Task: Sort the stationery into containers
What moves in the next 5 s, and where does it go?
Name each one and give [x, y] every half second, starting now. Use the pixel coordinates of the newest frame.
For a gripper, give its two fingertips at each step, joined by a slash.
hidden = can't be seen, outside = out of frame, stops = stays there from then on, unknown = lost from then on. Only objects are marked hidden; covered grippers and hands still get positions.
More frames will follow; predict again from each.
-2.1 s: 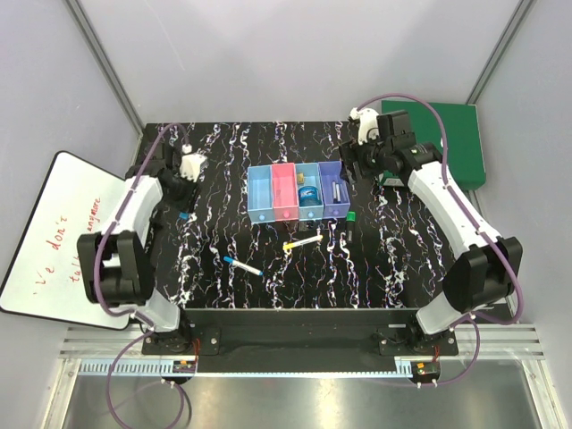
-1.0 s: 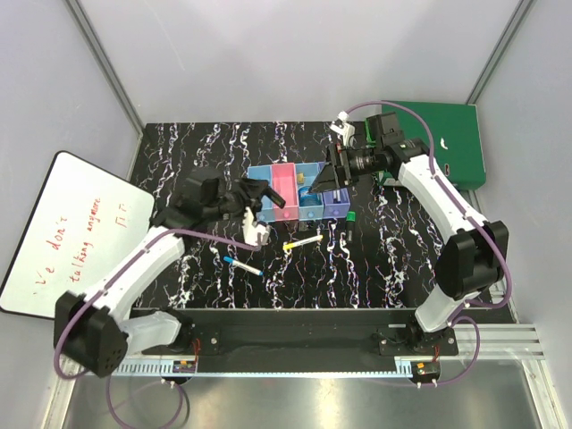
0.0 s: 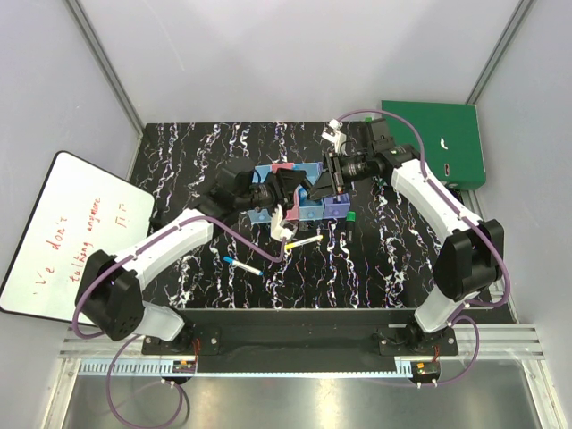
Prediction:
black highlighter with blue cap: [305, 186] [306, 186] [300, 166] [281, 169] [282, 179] [282, 188] [281, 194] stops
robot's left gripper: [304, 176]/[301, 180] [307, 174]/[298, 194] [251, 188]/[251, 210] [242, 239]/[236, 259] [244, 256]/[234, 272] [244, 258]/[234, 273] [244, 258]/[234, 273] [244, 264]/[235, 275] [244, 261]/[237, 270] [240, 264]/[240, 264] [247, 226]/[247, 226]
robot's right gripper: [308, 198]/[311, 198] [310, 197]/[313, 197] [308, 185]/[312, 184] [287, 184]/[290, 182] [287, 190]/[290, 189] [288, 200]/[291, 199] [282, 197]/[292, 195] [279, 183]/[290, 179] [290, 171]/[302, 166] [310, 165]/[323, 161] [320, 173]/[334, 169]

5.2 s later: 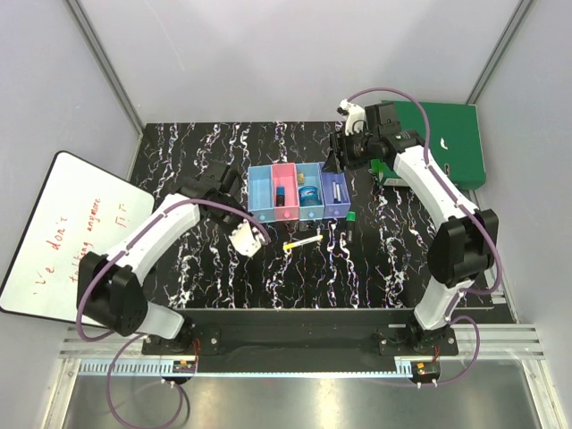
white pen with blue cap: hidden hidden hidden [267, 184] [278, 168] [283, 165] [280, 169] [270, 172] [259, 179] [256, 184] [255, 191]
robot's left gripper: [244, 219]/[244, 220] [249, 184]/[249, 184] [256, 173]/[256, 173] [263, 182]/[263, 182] [278, 164]/[278, 164] [283, 164]/[282, 164] [281, 169]/[278, 180] [243, 181]/[242, 193] [234, 187]/[233, 201] stops
robot's right gripper: [323, 170]/[337, 166] [332, 171]/[346, 167] [336, 172]/[350, 169] [323, 171]/[335, 171] [294, 181]/[303, 181] [288, 181]/[295, 181] [286, 183]/[287, 182] [274, 181]/[276, 181] [262, 193]/[263, 193] [260, 195]/[262, 195] [257, 196]/[263, 197]

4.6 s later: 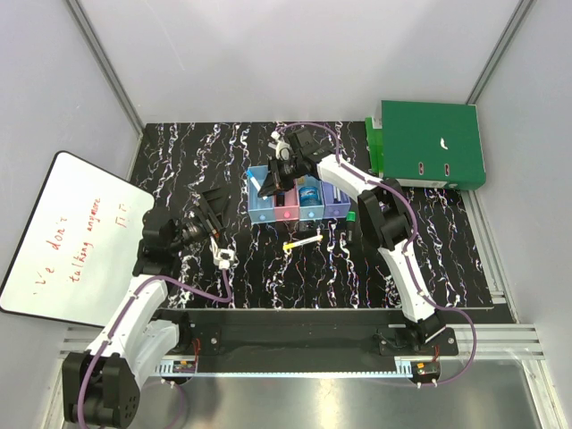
white pen with blue cap: [256, 185] [254, 194] [254, 197] hidden hidden hidden hidden [254, 197] [254, 197] [254, 197] hidden
robot's left gripper: [231, 187]/[230, 201] [231, 187]/[230, 201] [247, 201]/[243, 224] [277, 203]/[275, 228] [289, 225]/[288, 241] [300, 235]/[300, 248] [301, 239]/[301, 251] [300, 251]/[300, 253] [282, 267]/[280, 269] [287, 261]/[277, 266] [291, 226]/[284, 242]
robot's right gripper: [261, 196]/[262, 197] [256, 195]/[263, 197] [263, 174]/[279, 168] [301, 137]/[323, 120] [307, 147]/[329, 129] [323, 137]/[346, 120] [340, 124]/[366, 108] [343, 118]/[370, 103] [346, 116]/[374, 102] [350, 116]/[379, 102] [352, 118]/[381, 105]

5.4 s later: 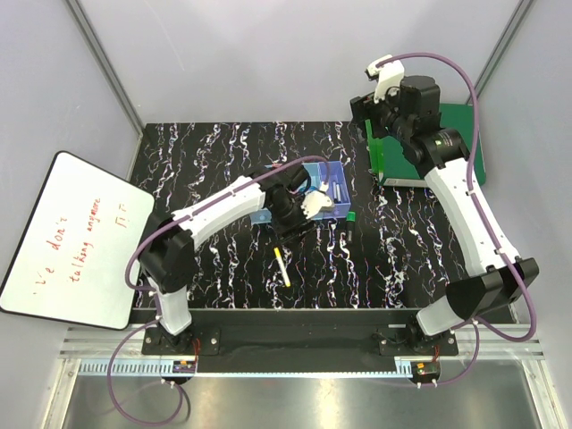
white pen with yellow cap: [282, 267] [282, 267] [282, 267] [282, 267] [282, 267] [282, 267] [282, 267] [280, 267] [273, 266] [268, 265] [268, 265]
robot's left gripper: [289, 236]/[295, 250] [278, 267]/[288, 274] [276, 277]/[286, 282] [275, 271]/[285, 276] [293, 264]/[296, 267] [290, 281]/[290, 281] [293, 284]/[293, 284] [294, 285]/[294, 285] [274, 277]/[274, 277] [267, 269]/[268, 270] [267, 261]/[274, 270]
robot's right gripper: [353, 121]/[382, 108] [354, 122]/[383, 109] [356, 124]/[385, 111] [356, 124]/[385, 111] [356, 126]/[385, 113] [359, 125]/[388, 112] [360, 124]/[389, 112] [360, 125]/[389, 113] [361, 126]/[390, 114] [361, 126]/[390, 114] [360, 132]/[389, 120]

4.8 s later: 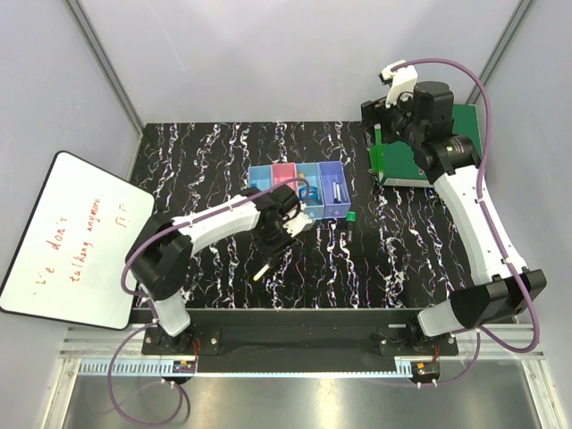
white pen with yellow cap: [268, 265] [268, 265] [270, 265] [257, 197] [253, 187] [256, 175] [256, 175] [254, 172] [254, 171] [254, 185] [257, 185]
black highlighter with green cap: [350, 226] [350, 226] [350, 226] [350, 226] [350, 226] [350, 226] [350, 226] [352, 227] [350, 231] [353, 205] [347, 171]
robot's left gripper: [267, 258]/[273, 266] [268, 262]/[275, 270] [271, 266]/[271, 266] [258, 196]/[258, 196] [250, 189]/[250, 189] [255, 175]/[255, 175] [255, 176]/[255, 176] [254, 171]/[254, 171] [254, 171]/[254, 171] [254, 185]/[254, 185] [258, 189]/[258, 189]
robot's right gripper: [360, 126]/[389, 114] [359, 140]/[388, 129] [360, 208]/[385, 206] [360, 221]/[385, 224] [356, 228]/[379, 231] [346, 224]/[368, 226] [346, 227]/[361, 227] [351, 227]/[355, 227] [349, 230]/[354, 229] [353, 203]/[358, 202] [345, 163]/[350, 162]

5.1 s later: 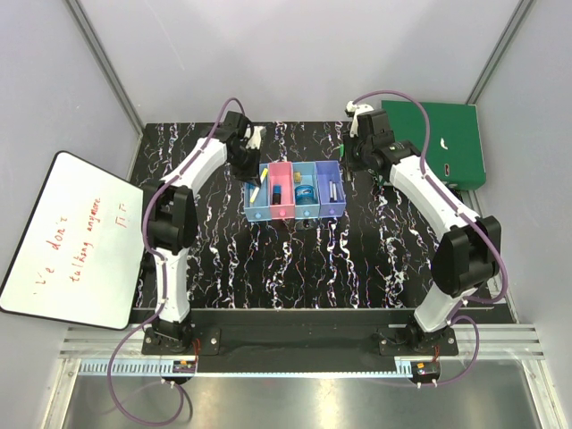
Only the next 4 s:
black highlighter with green cap: [345, 163] [329, 155] [311, 153] [294, 155] [287, 171] [280, 184] [283, 186] [286, 189] [287, 189]
robot's left gripper: [258, 185]/[258, 185] [257, 184]/[257, 184] [254, 185]/[258, 185] [252, 186]/[258, 186] [238, 157]/[245, 157] [234, 154]/[241, 155] [230, 150]/[241, 152] [220, 149]/[244, 154] [192, 145]/[222, 154]
robot's right gripper: [345, 163]/[350, 162] [328, 155]/[334, 154] [312, 153]/[317, 151] [293, 153]/[298, 152] [277, 171]/[282, 169] [280, 187]/[284, 185] [274, 190]/[289, 183] [267, 182]/[290, 169] [303, 135]/[335, 115]

